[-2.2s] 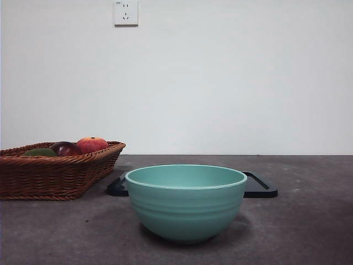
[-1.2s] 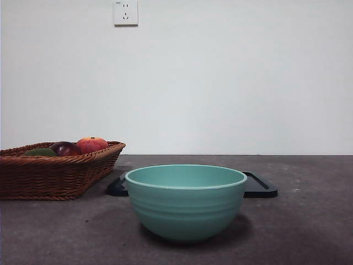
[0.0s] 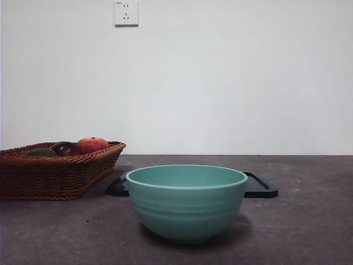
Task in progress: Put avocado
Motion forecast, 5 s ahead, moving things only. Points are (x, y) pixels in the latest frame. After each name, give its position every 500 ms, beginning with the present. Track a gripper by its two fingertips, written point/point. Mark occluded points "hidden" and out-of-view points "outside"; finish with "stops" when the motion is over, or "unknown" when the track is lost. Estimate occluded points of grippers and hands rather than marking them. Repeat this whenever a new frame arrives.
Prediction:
green avocado: (40, 164) (40, 164) (40, 164) (40, 164) (40, 164) (40, 164) (40, 164) (40, 164) (39, 156) (60, 126) (142, 94)
left gripper: outside outside outside outside (0, 33)/(50, 15) (1, 90)/(57, 70) (13, 145)/(71, 129) (19, 164)/(68, 155) (21, 165)/(61, 164) (45, 132)/(82, 137) (125, 102)/(168, 105)

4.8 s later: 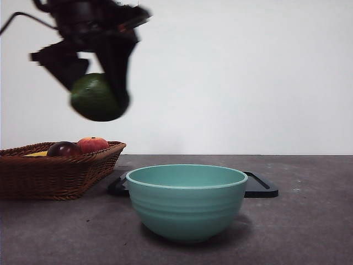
green avocado: (99, 97) (182, 120) (193, 183) (193, 199) (195, 199) (195, 199) (195, 199) (195, 199) (195, 199) (199, 196) (187, 145)
teal bowl: (186, 203) (186, 203) (186, 203) (188, 203) (190, 204) (190, 204) (190, 204) (190, 204) (190, 204) (196, 201) (188, 147)
left gripper: (84, 103)/(124, 109) (165, 131)/(209, 133) (178, 193)/(218, 200) (174, 182)/(224, 184) (172, 139)/(242, 130) outside outside outside outside outside outside
right gripper: outside outside outside outside outside outside outside (230, 93)/(286, 126) (228, 193)/(286, 204) (234, 193)/(239, 195) (220, 142)/(224, 143)

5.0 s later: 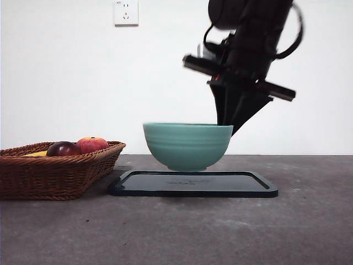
green avocado: (188, 144) (183, 164) (180, 165) stops
teal bowl: (188, 146) (182, 165) stops
right gripper: (221, 141)/(224, 142) (208, 150)/(219, 152) (204, 107)/(249, 114) outside outside outside outside outside outside outside outside

